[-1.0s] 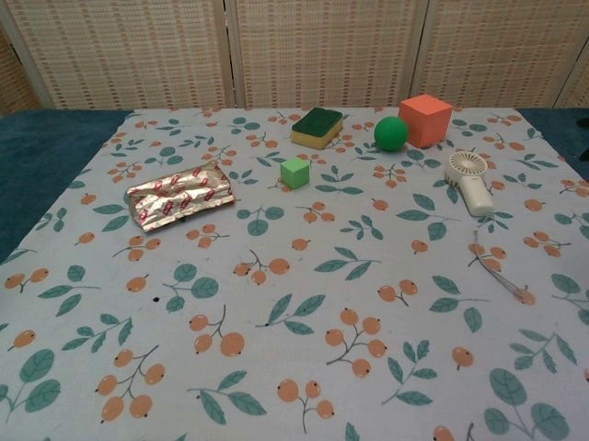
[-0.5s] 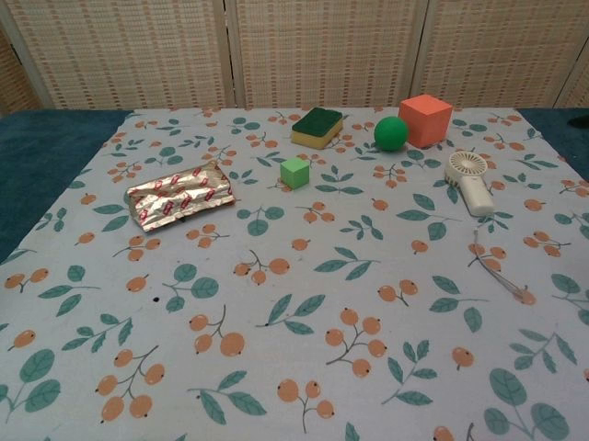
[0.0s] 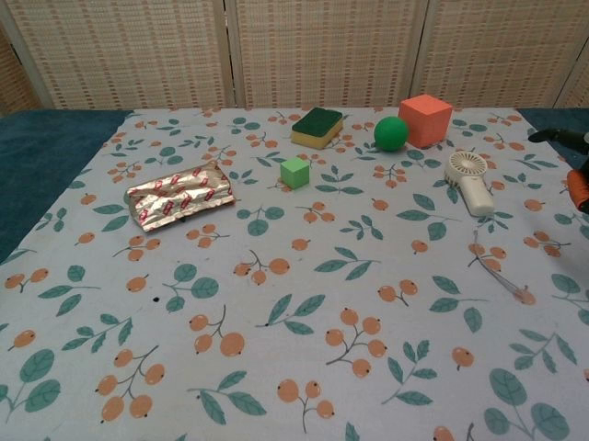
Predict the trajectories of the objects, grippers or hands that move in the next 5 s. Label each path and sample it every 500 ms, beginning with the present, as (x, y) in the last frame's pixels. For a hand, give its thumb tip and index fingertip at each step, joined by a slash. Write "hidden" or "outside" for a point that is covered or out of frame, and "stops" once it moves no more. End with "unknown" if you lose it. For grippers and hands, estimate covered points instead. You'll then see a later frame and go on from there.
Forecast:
robot hand: (573, 174)/(528, 139) (541, 190)/(506, 165) (520, 194)/(488, 172) (511, 195)/(480, 173) (510, 197)/(480, 176) (508, 198)/(478, 178) (503, 198)/(472, 178) (500, 196)/(470, 175) (498, 198)/(468, 176) (502, 201)/(472, 177) (524, 185)/(482, 168)

